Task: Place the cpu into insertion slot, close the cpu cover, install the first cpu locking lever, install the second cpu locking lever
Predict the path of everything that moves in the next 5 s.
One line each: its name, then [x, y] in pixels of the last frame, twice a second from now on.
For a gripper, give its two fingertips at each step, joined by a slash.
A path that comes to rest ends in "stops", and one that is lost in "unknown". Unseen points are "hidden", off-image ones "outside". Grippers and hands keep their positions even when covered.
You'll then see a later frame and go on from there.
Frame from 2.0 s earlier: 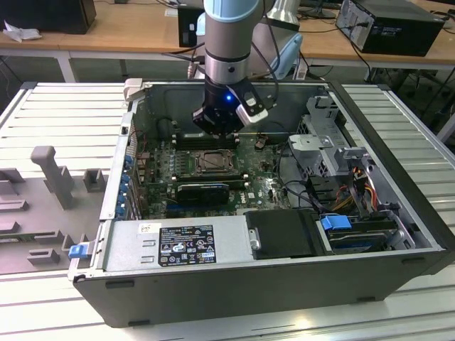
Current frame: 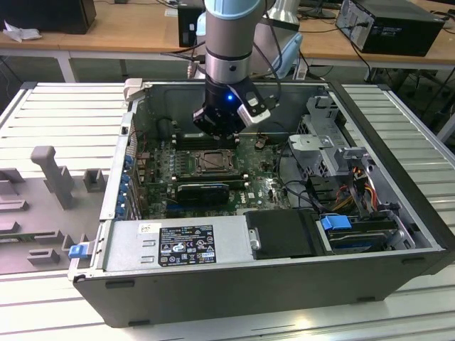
gripper: [222, 146]/[222, 147] [223, 142]/[222, 143] [224, 151]/[224, 151] [223, 159]/[223, 160] [218, 166]/[218, 166] [211, 170]/[211, 170] [206, 172]/[206, 172] [202, 171]/[202, 172] stops

